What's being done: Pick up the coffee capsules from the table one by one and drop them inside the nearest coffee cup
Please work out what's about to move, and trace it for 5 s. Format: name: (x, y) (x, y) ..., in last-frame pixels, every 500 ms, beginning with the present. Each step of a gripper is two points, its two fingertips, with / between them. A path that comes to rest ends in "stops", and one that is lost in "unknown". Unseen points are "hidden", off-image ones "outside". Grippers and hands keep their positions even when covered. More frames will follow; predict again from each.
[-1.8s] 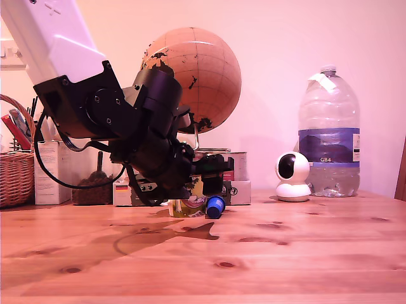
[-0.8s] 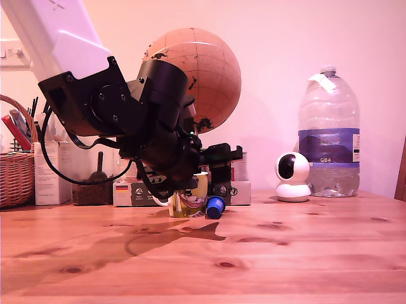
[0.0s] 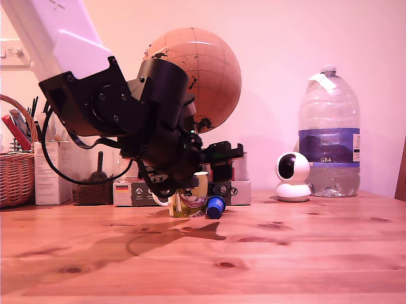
gripper: (199, 184)/(227, 179) (206, 191)/(234, 187) (204, 195)/(232, 192) (209, 202)/(236, 200) (203, 204)/(231, 201) (207, 215)/(235, 213) (207, 215)/(234, 213) (210, 215)/(230, 213) (213, 215)/(226, 214) stops

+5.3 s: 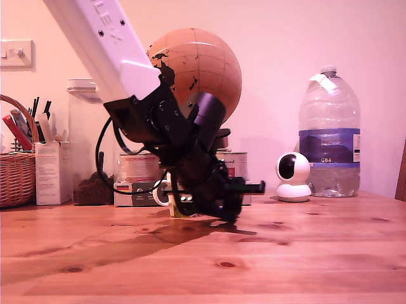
blue coffee capsule: (226, 208) (224, 161) (211, 128) (195, 117) (193, 124) (191, 132) (188, 140) hidden hidden hidden hidden
gripper: (224, 215)/(235, 215) (221, 171)/(233, 170) (202, 138)/(215, 138) (179, 122)/(191, 122) (162, 125)/(173, 124) (174, 138)/(184, 137) (179, 147)/(189, 146) (176, 153)/(189, 151) (173, 155)/(190, 153) (187, 148)/(187, 148) (180, 112)/(180, 112)

